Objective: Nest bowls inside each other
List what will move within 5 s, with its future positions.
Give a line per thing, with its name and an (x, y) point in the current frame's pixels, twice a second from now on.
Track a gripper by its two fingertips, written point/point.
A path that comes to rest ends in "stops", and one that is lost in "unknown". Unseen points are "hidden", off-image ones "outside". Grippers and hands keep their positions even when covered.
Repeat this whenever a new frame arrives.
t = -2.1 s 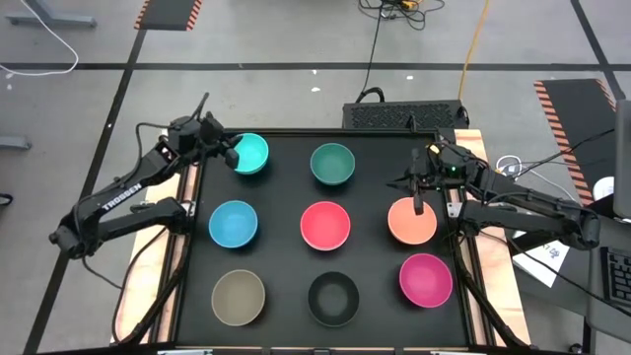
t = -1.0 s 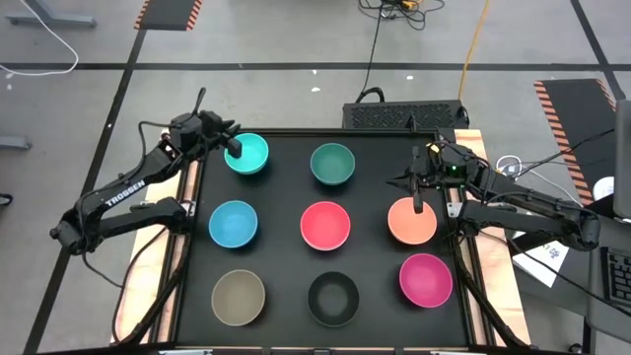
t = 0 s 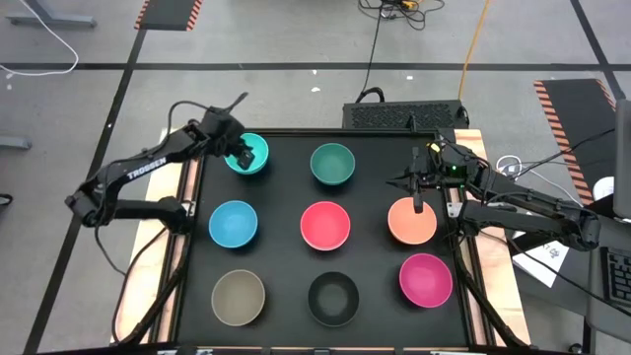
left gripper: (235, 135)/(243, 141) (232, 138)/(243, 145) (230, 141)/(243, 149) (231, 141)/(245, 151) (233, 141)/(246, 152) stops

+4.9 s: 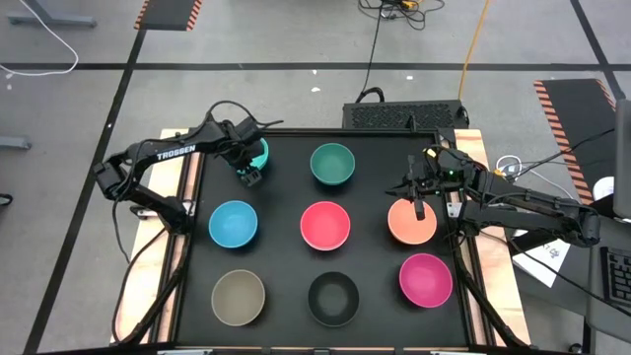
turquoise bowl: (246, 154) (246, 154) (246, 154) (246, 153) (242, 152) (242, 151) (262, 156) (286, 172) (308, 189) (319, 203) (323, 213)
left gripper: (239, 143)/(251, 154) (239, 144)/(249, 153) (242, 147)/(248, 152) (245, 149)/(249, 152) (248, 149)/(252, 152) (251, 149)/(255, 152) (268, 158)/(272, 161) (288, 179)/(292, 182) (305, 200)/(309, 203) (313, 214)/(317, 217) (316, 225)/(320, 228)

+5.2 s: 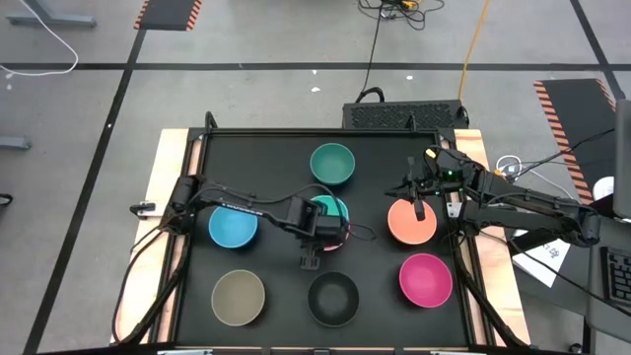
left gripper: (317, 230)/(321, 233) (315, 227)/(319, 230) (318, 231)/(322, 234) (319, 229)/(323, 232) (320, 227)/(324, 230) (321, 227)/(325, 230) (321, 226)/(325, 230) (321, 223)/(326, 229) (321, 220)/(326, 229) (321, 217)/(326, 228) (323, 212)/(327, 225)

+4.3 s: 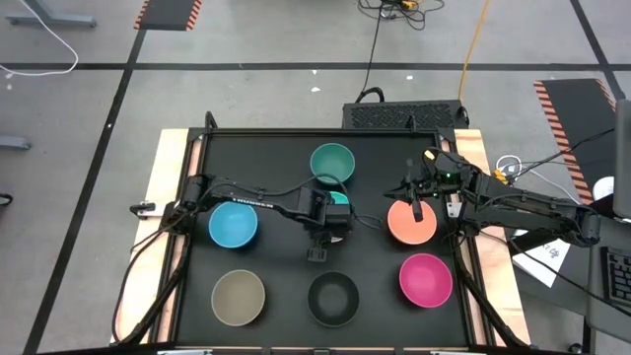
left gripper: (320, 219)/(325, 230) (322, 214)/(326, 226) (324, 210)/(327, 223) (326, 200)/(327, 215) (307, 179)/(307, 196) (283, 170)/(285, 186) (266, 170)/(270, 184) (256, 169)/(262, 182) stops
right gripper: (389, 190)/(383, 194) (389, 190)/(383, 194) (389, 190)/(383, 194) (389, 190)/(383, 194) (389, 190)/(383, 194) (389, 186)/(382, 190) (389, 180)/(382, 184) (389, 173)/(382, 177) (388, 163)/(380, 167) (378, 150)/(372, 155) (369, 136)/(364, 142)

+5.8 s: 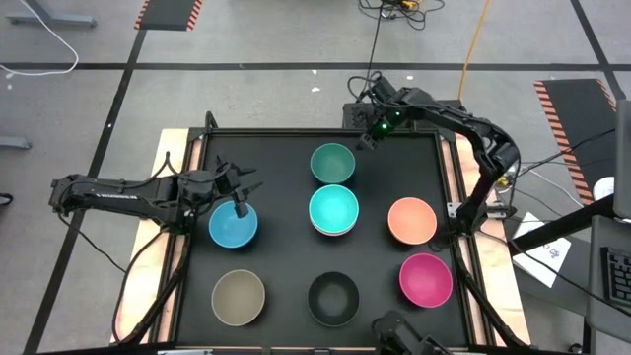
right gripper: (357, 124)/(354, 134) (353, 124)/(350, 136) (349, 124)/(347, 138) (348, 122)/(346, 137) (346, 127)/(343, 142) (346, 134)/(341, 148) (345, 140)/(342, 149) (345, 141)/(342, 147) (344, 139)/(341, 145) (341, 142)/(340, 147) (337, 152)/(336, 157)

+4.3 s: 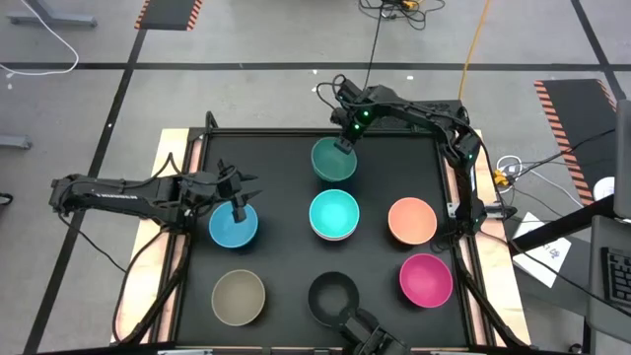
dark green bowl: (334, 159) (334, 171) (334, 183) (334, 193) (334, 204) (334, 210) (334, 214) (334, 218) (330, 217) stops
left gripper: (258, 177)/(262, 191) (259, 179)/(262, 192) (259, 181)/(262, 194) (259, 183)/(262, 196) (259, 185)/(262, 199) (260, 188)/(262, 202) stops
right gripper: (343, 138)/(341, 143) (339, 148)/(337, 153) (335, 158)/(334, 163) (334, 169)/(333, 173) (333, 179)/(332, 184) (331, 186)/(330, 191) (331, 189)/(330, 194) (331, 193)/(330, 198) (327, 193)/(326, 198) stops

